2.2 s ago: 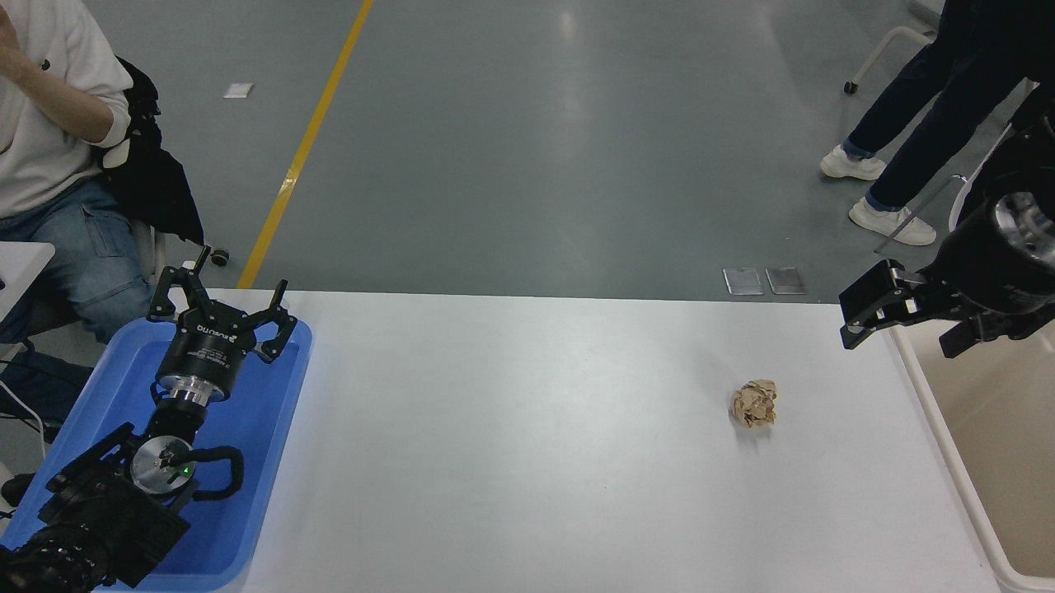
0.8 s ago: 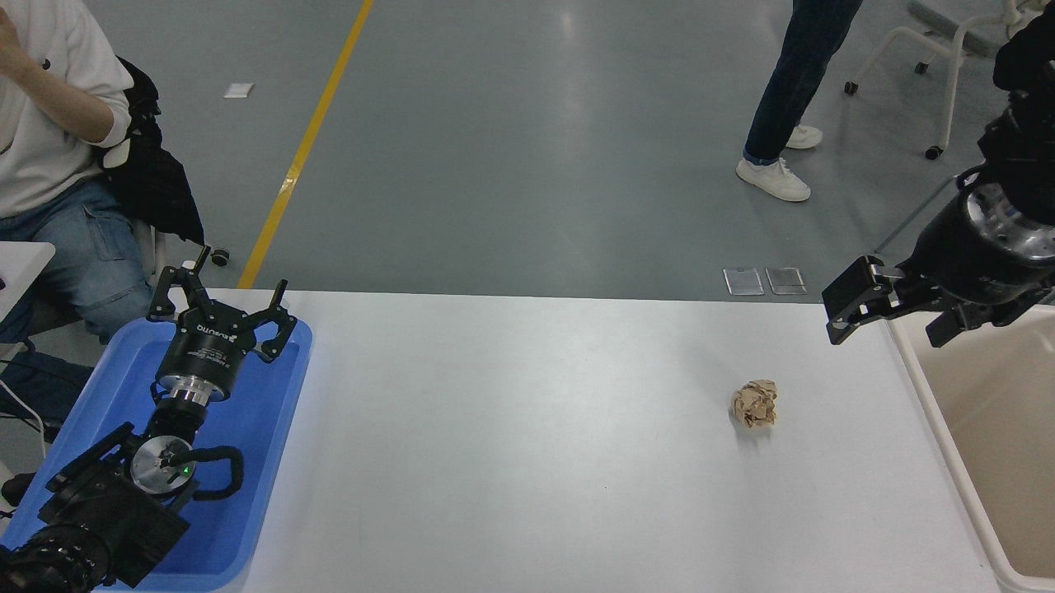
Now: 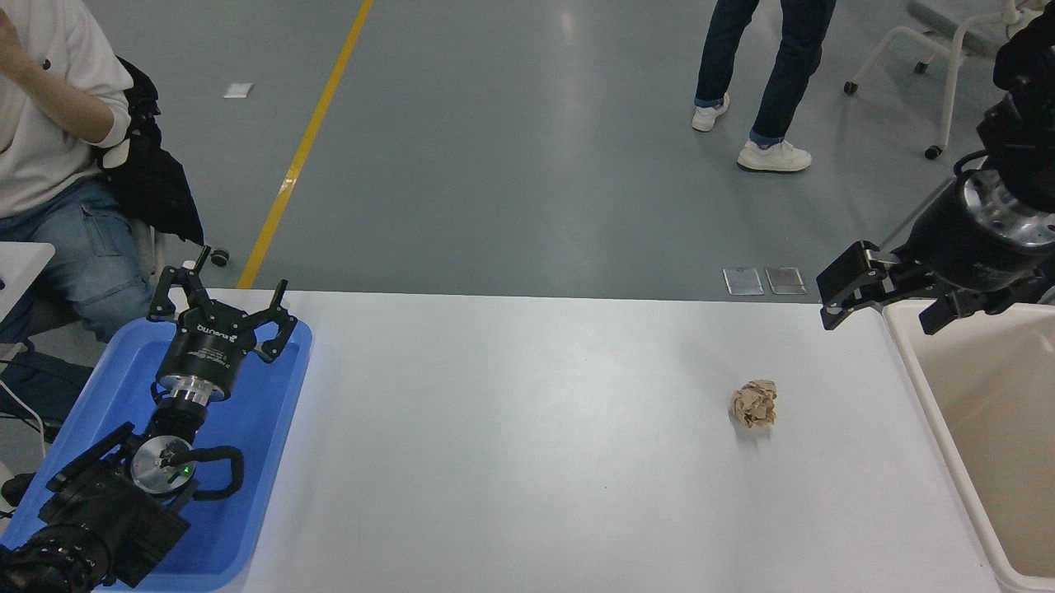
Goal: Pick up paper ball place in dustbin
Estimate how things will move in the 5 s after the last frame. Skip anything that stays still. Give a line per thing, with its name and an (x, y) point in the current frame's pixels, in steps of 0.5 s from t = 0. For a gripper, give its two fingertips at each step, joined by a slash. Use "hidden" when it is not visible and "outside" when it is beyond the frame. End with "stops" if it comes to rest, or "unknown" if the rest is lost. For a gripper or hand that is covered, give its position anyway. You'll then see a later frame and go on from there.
crumpled brown paper ball: (753, 404) (753, 404) (753, 404) (753, 404) (753, 404) (753, 404) (753, 404) (764, 393) (804, 351) (860, 284) (903, 225)
robot's right gripper: (826, 315)/(918, 319) (819, 283)/(905, 291) (764, 256)/(833, 264) (741, 284)/(804, 296) (736, 334)/(798, 345) (728, 372)/(790, 382) (738, 387)/(770, 391) (749, 394)/(749, 394) (797, 351)/(797, 351) (854, 280)/(854, 280) (901, 207)/(901, 207)

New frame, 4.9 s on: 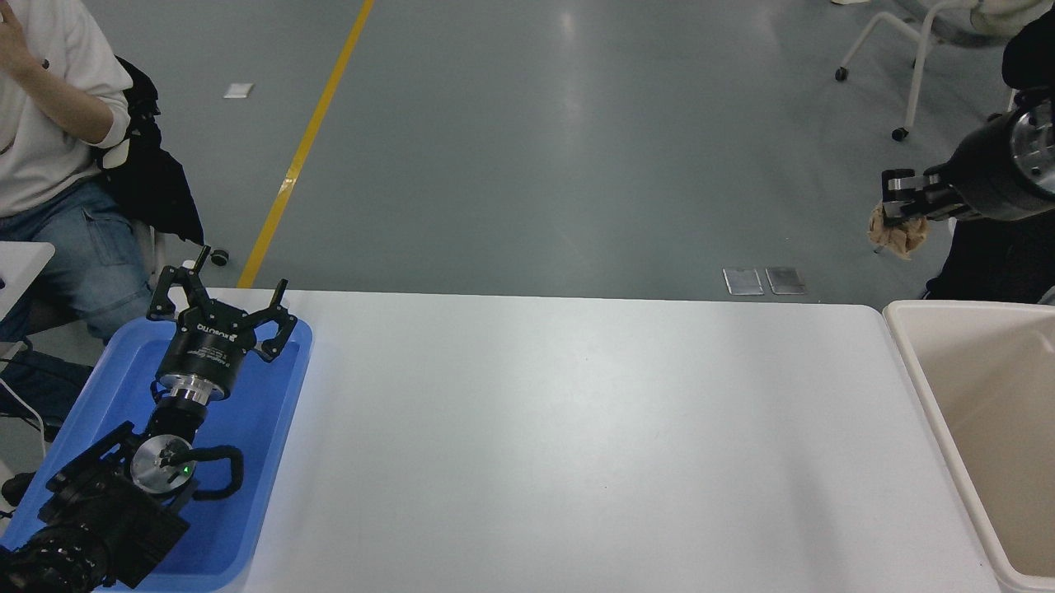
crumpled brown paper ball: (898, 229) (916, 215) (941, 225) (1022, 236) hidden hidden hidden hidden hidden hidden hidden
robot's right gripper: (892, 215)/(892, 215) (913, 198)/(913, 198) (924, 209)/(924, 209) outside outside outside outside (1030, 362)/outside (1010, 207)/(1025, 273) (938, 145)/(896, 210) (975, 137)/(904, 188)

